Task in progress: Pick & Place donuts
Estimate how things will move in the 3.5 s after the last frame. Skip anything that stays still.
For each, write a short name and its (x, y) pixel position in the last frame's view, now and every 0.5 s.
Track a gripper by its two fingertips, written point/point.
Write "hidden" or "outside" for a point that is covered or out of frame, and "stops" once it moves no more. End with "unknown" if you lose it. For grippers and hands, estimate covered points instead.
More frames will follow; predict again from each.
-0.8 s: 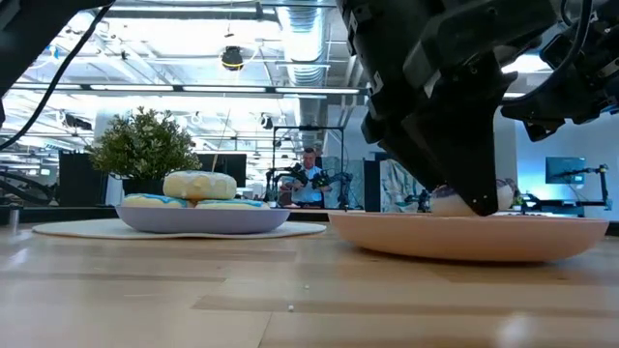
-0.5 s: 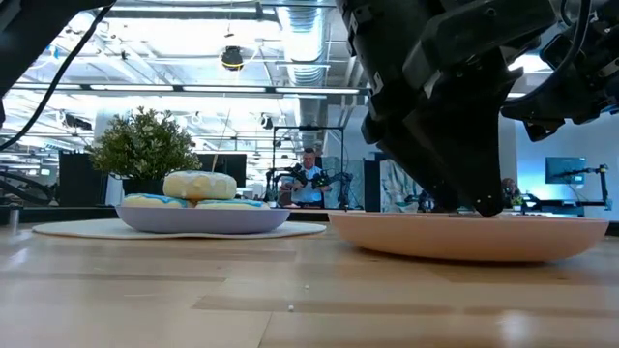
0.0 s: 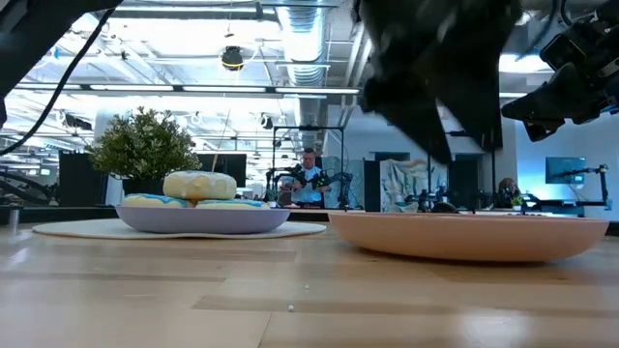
robot's left gripper: (447, 167)/(490, 159) (409, 118)/(411, 117) (332, 125)/(332, 125) (222, 81)/(222, 81) (167, 46)/(167, 46) (152, 61)/(152, 61) (154, 82)/(154, 82) (154, 83)/(154, 83)

